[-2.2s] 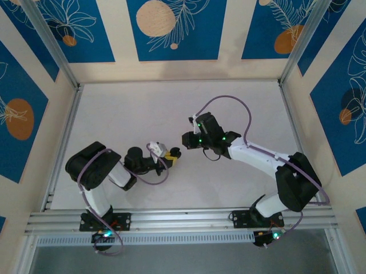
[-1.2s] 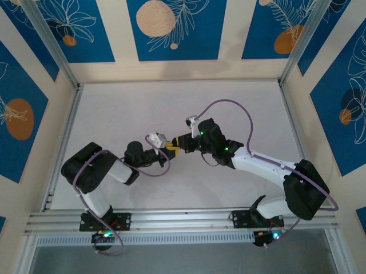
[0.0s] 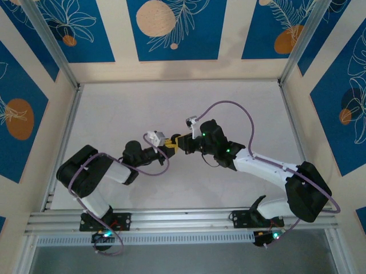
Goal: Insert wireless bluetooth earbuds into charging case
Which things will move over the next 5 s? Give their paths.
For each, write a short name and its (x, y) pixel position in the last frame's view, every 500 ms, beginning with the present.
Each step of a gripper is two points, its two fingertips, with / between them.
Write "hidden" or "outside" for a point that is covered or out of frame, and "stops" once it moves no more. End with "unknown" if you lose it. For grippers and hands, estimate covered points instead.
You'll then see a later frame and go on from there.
robot's right gripper: (180, 136)/(181, 135) (180, 136)/(182, 136) (178, 137)/(181, 136) (177, 138)/(183, 136) (178, 137)/(185, 135) (181, 134)/(188, 132) (180, 139)/(183, 138) (180, 137)/(181, 137) (180, 137)/(182, 137) (179, 137)/(182, 136) (188, 132)/(192, 130)

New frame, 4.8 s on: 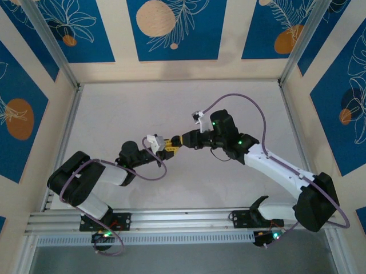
black round charging case: (177, 142) (180, 146) (182, 148) (182, 148) (182, 149) (182, 149) (183, 150) (184, 151) (194, 147) (193, 136) (195, 134)
robot's left gripper: (177, 144)/(178, 146) (180, 149)/(181, 151) (182, 150)/(182, 153) (183, 149)/(183, 152) (183, 149)/(183, 152) (183, 149)/(183, 152) (184, 151)/(184, 153) (184, 148)/(184, 155) (174, 141)/(182, 155) (163, 143)/(177, 154) (164, 143)/(178, 154)
robot's right gripper: (183, 134)/(187, 133) (190, 134)/(195, 132) (187, 142)/(191, 138) (182, 143)/(186, 140) (185, 142)/(188, 138) (195, 152)/(198, 142) (188, 155)/(189, 146) (187, 151)/(187, 148) (197, 147)/(199, 146) (196, 135)/(198, 136) (197, 135)/(200, 135)

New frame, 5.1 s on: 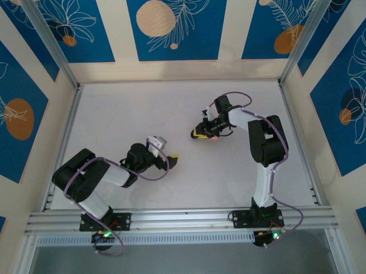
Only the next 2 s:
robot's left gripper: (164, 143)/(178, 154) (163, 140)/(177, 151) (141, 125)/(160, 134) (108, 131)/(128, 132) (104, 131)/(124, 131)
robot's right gripper: (197, 134)/(200, 135) (199, 136)/(204, 138) (204, 120)/(212, 122) (229, 131)/(248, 132) (234, 128)/(252, 129)

